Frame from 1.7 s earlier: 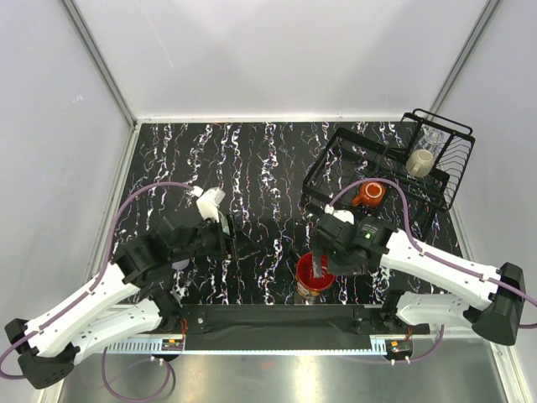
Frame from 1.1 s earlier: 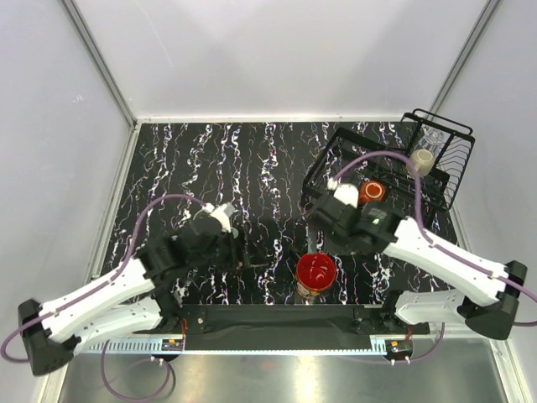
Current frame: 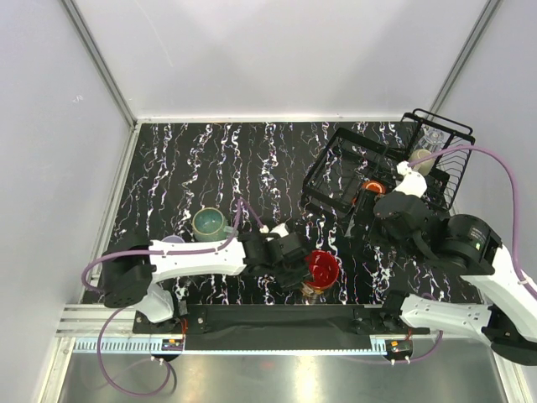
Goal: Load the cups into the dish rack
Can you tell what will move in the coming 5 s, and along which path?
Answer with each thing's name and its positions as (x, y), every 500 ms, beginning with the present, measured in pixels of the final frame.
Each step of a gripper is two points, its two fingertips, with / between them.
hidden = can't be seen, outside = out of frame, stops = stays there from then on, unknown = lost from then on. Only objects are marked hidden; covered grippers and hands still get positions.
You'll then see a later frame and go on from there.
black patterned mug with red interior: (320, 274) (321, 277) (295, 274) (287, 275) (289, 277) (273, 247) (260, 238) (252, 250) (249, 247) (248, 226) (254, 199)
robot's left gripper: (302, 284)/(312, 279) (303, 282)/(308, 280) (272, 265)/(272, 265) (269, 265)/(271, 266) (275, 266)/(275, 267) (251, 229)/(251, 230) (245, 219)/(245, 219) (240, 227)/(240, 228) (235, 231)/(235, 231) (232, 225)/(233, 227) (179, 200)/(199, 221)
robot's right gripper: (341, 221)/(374, 228) (332, 228)/(366, 233) (322, 234)/(356, 238) (318, 235)/(351, 238) (316, 239)/(349, 243) (304, 246)/(332, 254) (259, 250)/(280, 266) (251, 239)/(268, 261) (248, 236)/(262, 256) (254, 240)/(257, 246) (260, 213)/(265, 216)

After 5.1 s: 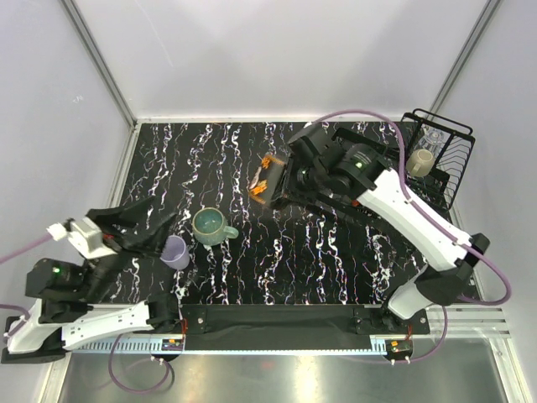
black patterned mug with red interior: (269, 181) (330, 143) (356, 149) (366, 152) stops
green ceramic mug: (211, 227) (211, 227) (211, 227) (211, 227) (211, 227) (211, 227) (211, 227) (211, 227) (211, 227) (213, 223) (216, 216)
robot's left gripper: (155, 197)/(175, 212) (170, 212)/(187, 219) (176, 219)/(194, 227) (176, 223)/(193, 231) (179, 229)/(196, 234) (187, 234)/(209, 238) (196, 219)/(228, 223) (184, 203)/(215, 198) (173, 215)/(200, 208) (181, 222)/(201, 218) (197, 223)/(197, 223)
robot's right gripper: (275, 199)/(280, 201) (317, 164)/(322, 165) (339, 165)/(342, 167) (349, 167)/(352, 170) (344, 163)/(358, 176) (323, 166)/(344, 178) (288, 195)/(318, 198) (290, 226)/(321, 231) stops

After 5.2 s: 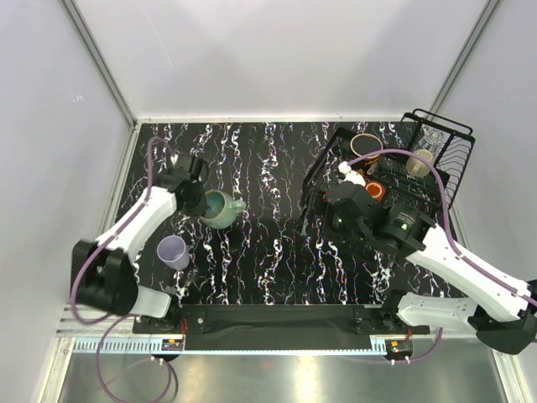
green ceramic mug: (220, 209) (225, 201) (230, 196) (231, 196) (234, 195) (259, 191) (302, 177) (324, 165) (327, 164) (332, 163) (338, 161)
robot's left gripper: (201, 213)/(201, 213) (211, 181)/(211, 181) (216, 186)/(217, 186) (219, 183)/(219, 183) (219, 183)/(220, 184) (174, 183)/(202, 185) (164, 195)/(193, 189) (173, 208)/(203, 203) (176, 214)/(205, 210) stops
robot's right gripper: (296, 226)/(325, 231) (260, 226)/(279, 235) (238, 213)/(243, 232) (234, 210)/(235, 224) (230, 217)/(231, 223) (252, 217)/(256, 221) (298, 197)/(304, 199) (311, 182)/(317, 183) (319, 181)/(325, 183) (326, 183)/(331, 185) (333, 180)/(338, 181)

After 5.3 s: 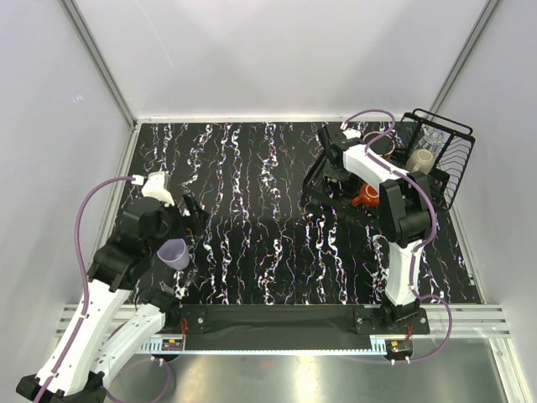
lavender plastic cup: (174, 253) (174, 253) (174, 253) (174, 253) (174, 253) (184, 245) (208, 228) (232, 214) (247, 218) (255, 223) (266, 229)
robot's left gripper: (178, 216)/(207, 213) (179, 223)/(207, 217) (169, 237)/(197, 225) (164, 246)/(191, 231) (165, 244)/(188, 233) (179, 249)/(185, 245) (193, 244)/(193, 244) (235, 210)/(236, 210) (243, 217)/(243, 217) (250, 223)/(250, 223) (262, 231)/(262, 231)
robot's right gripper: (335, 178)/(340, 179) (326, 182)/(345, 188) (301, 184)/(326, 188) (278, 228)/(305, 230) (290, 232)/(317, 237) (294, 237)/(321, 243) (296, 236)/(322, 243) (284, 239)/(306, 242) (266, 244)/(275, 239) (259, 241)/(269, 235) (267, 235)/(275, 229)

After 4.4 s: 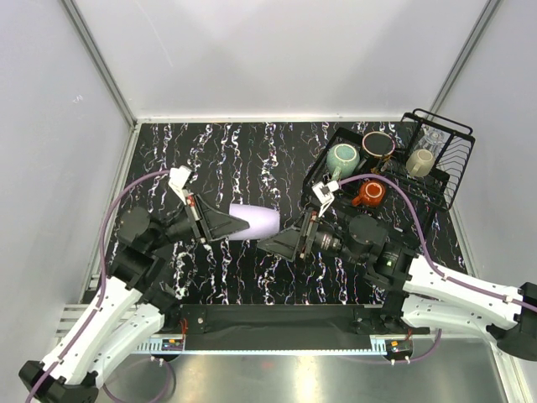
lavender plastic cup: (253, 222) (264, 228) (269, 230) (264, 222) (260, 218) (267, 221) (275, 219) (293, 198) (320, 193) (346, 188) (347, 185)
robot's left gripper: (249, 222)/(249, 222) (262, 231)/(262, 231) (262, 229)/(262, 229) (258, 219)/(258, 219) (255, 214)/(255, 214) (260, 219)/(260, 215) (256, 235)/(262, 226) (224, 235)/(242, 231) (227, 238)/(249, 240) (229, 243)/(250, 248) (230, 245)/(251, 250)
robot's right gripper: (259, 242)/(268, 236) (265, 236)/(273, 230) (270, 234)/(276, 229) (262, 222)/(269, 221) (259, 217)/(267, 218) (263, 219)/(274, 220) (270, 221)/(285, 223) (287, 186)/(312, 191) (318, 169)/(341, 172) (338, 182)/(359, 183) (339, 179)/(360, 183)

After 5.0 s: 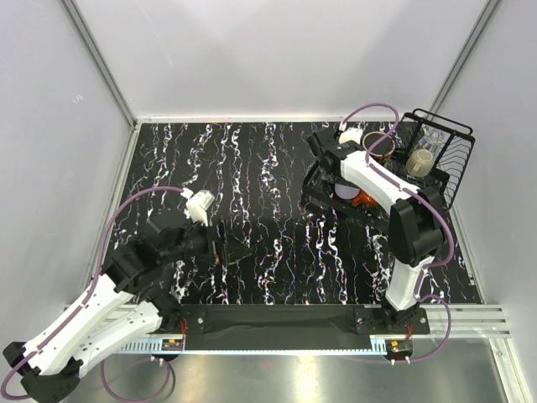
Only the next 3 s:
robot's left gripper: (230, 245)/(251, 250) (230, 246)/(251, 250) (230, 248)/(250, 252) (229, 252)/(249, 255) (230, 255)/(249, 257) (231, 262)/(250, 262) (241, 260)/(253, 259)
robot's right gripper: (339, 178)/(360, 183) (335, 180)/(355, 186) (332, 183)/(352, 189) (333, 186)/(353, 193) (328, 189)/(355, 195) (308, 189)/(338, 193) (323, 210)/(350, 215)

